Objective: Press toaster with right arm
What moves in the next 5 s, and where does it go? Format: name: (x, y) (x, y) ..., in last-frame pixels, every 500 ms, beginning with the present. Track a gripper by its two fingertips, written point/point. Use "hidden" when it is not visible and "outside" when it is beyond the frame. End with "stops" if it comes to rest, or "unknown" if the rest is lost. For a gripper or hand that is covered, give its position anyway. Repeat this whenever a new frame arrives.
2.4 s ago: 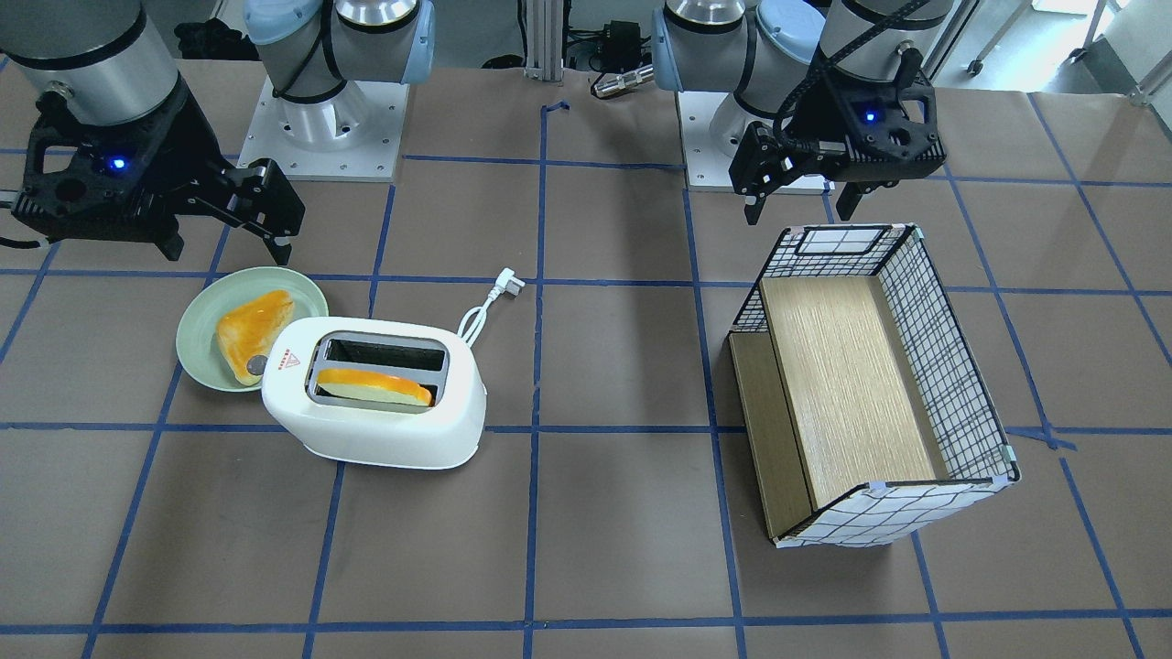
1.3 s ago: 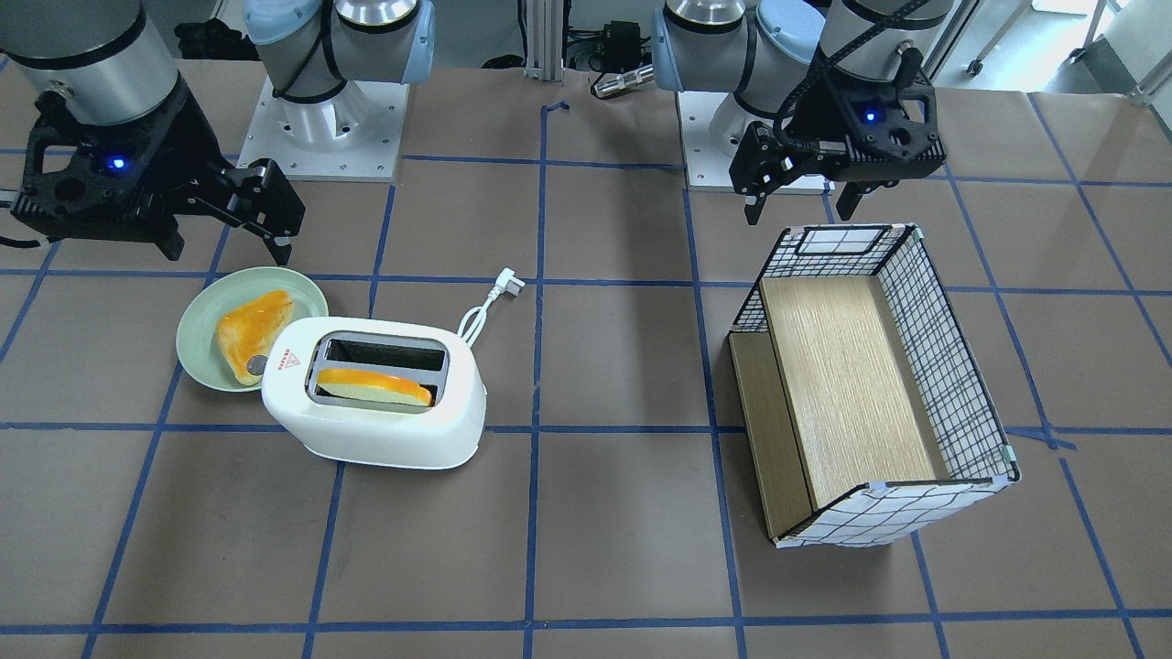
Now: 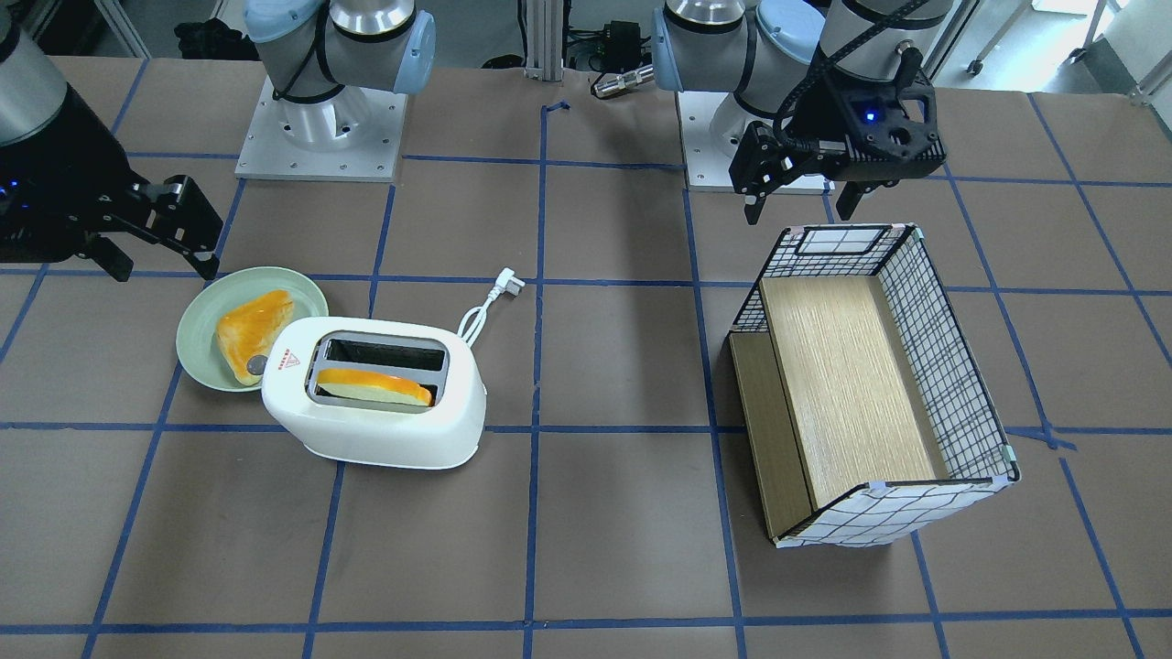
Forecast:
robot's right gripper: (214, 271)/(128, 272) (182, 310)/(167, 311) (211, 332)/(209, 333) (242, 343)/(241, 343) (228, 350)/(227, 350) (236, 355)/(236, 355) (254, 359)/(254, 359) (256, 368)/(256, 368) (261, 367)/(261, 367) (265, 369)/(265, 369) (271, 371)/(271, 371)

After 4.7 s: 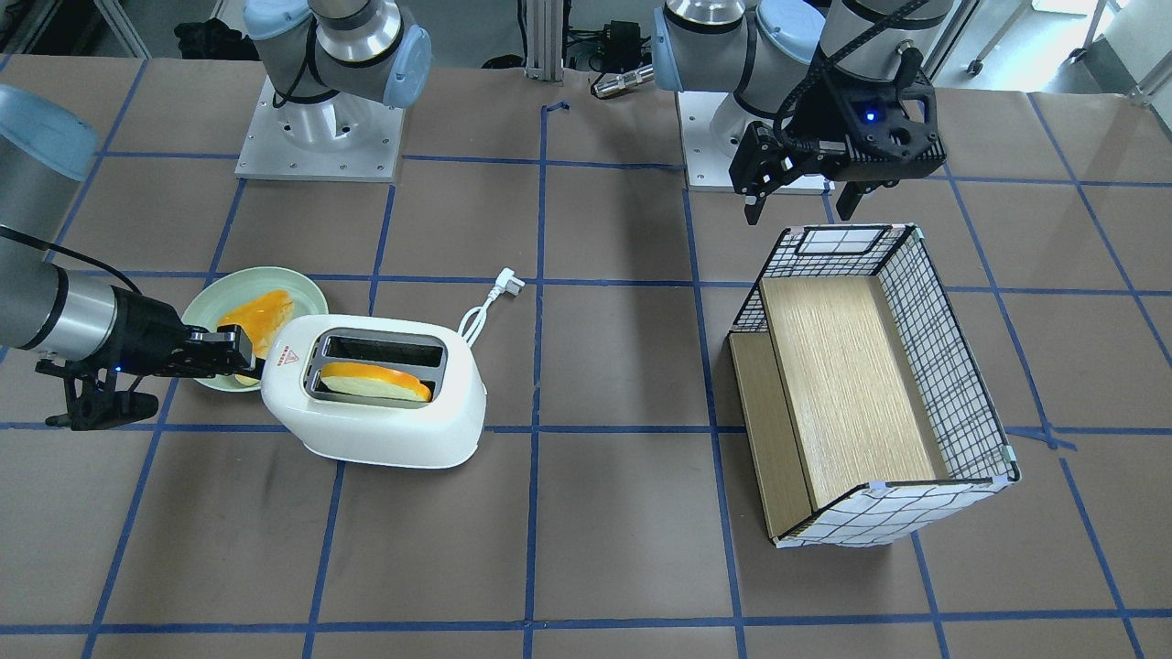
robot's right gripper: (267, 370)/(267, 370) (275, 372)/(275, 372) (282, 374)/(282, 375) (273, 374)/(272, 374) (243, 354)/(243, 354) (201, 334)/(173, 337) (164, 316)/(76, 318) (235, 313)/(139, 310) (278, 298)/(177, 294) (334, 283)/(238, 280) (336, 285)/(237, 288)

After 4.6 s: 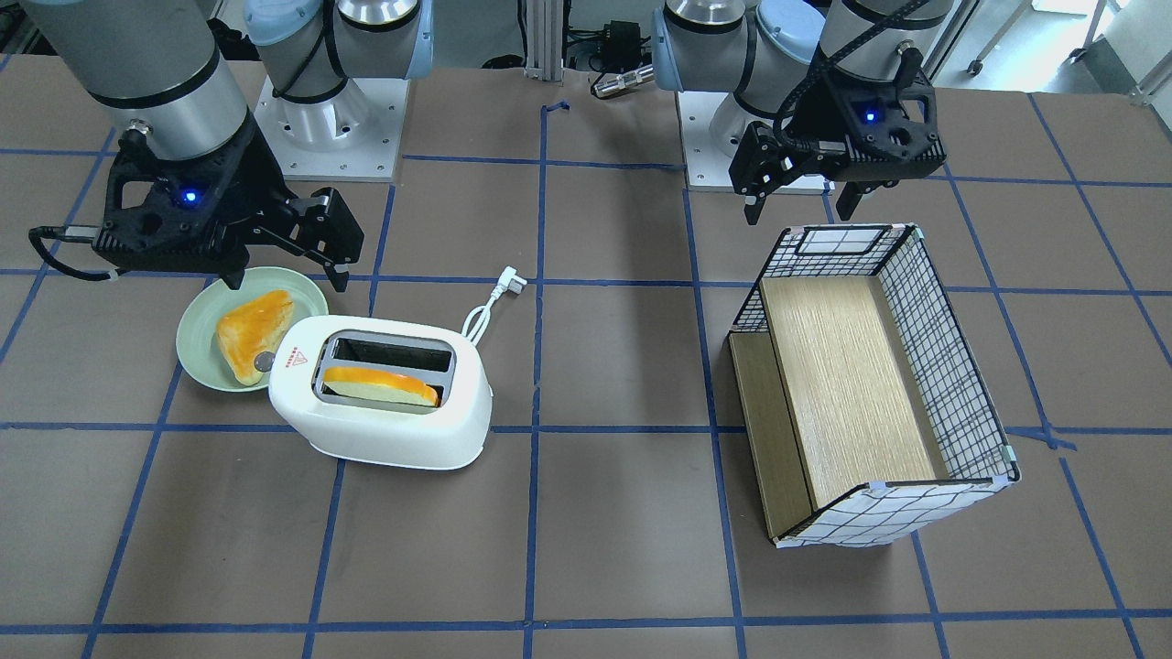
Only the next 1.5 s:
robot's right gripper: (339, 284)/(243, 282) (332, 285)/(232, 288) (301, 286)/(198, 285) (299, 285)/(196, 284)

